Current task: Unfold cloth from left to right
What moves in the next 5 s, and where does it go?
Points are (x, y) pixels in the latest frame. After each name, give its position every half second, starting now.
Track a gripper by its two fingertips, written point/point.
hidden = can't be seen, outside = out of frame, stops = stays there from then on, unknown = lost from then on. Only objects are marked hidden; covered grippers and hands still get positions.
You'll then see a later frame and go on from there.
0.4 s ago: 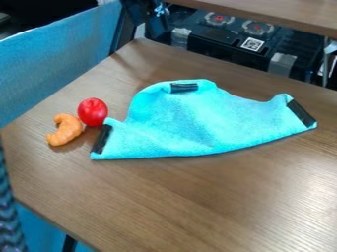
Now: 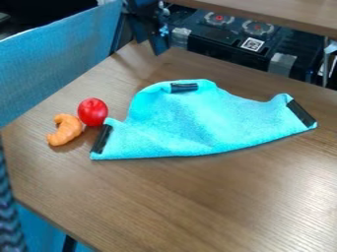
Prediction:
turquoise cloth with black tape: (196, 122) (196, 121) (197, 121) (197, 121) (198, 123) (199, 126) (199, 127) (200, 126) (200, 130) (201, 135) (201, 152)
black robot gripper: (158, 54)/(140, 42) (164, 67)/(147, 53) (170, 80)/(153, 64) (176, 93)/(160, 75) (183, 100)/(167, 90) (188, 104)/(171, 104) (188, 104)/(171, 105) (192, 105)/(175, 106) (194, 138)/(178, 133) (187, 179)/(172, 168) (187, 225)/(169, 207)

